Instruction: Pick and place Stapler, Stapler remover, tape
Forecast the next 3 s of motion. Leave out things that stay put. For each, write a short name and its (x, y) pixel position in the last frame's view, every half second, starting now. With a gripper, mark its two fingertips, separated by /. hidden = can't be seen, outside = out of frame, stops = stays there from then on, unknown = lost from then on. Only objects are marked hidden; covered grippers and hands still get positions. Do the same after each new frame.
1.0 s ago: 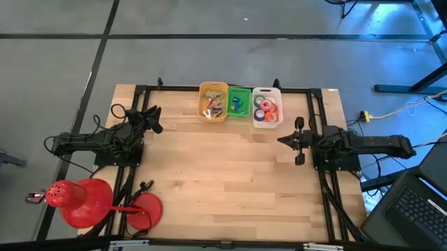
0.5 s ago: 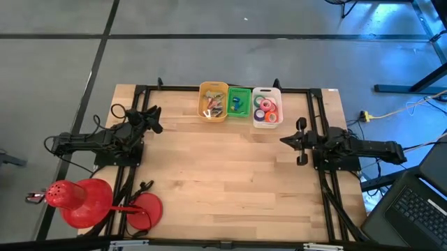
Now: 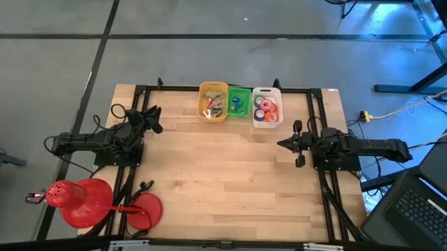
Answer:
robot's left gripper: (158, 106)/(162, 108) (158, 106)/(162, 108) (162, 109)/(166, 111) (177, 133)/(177, 139) stops

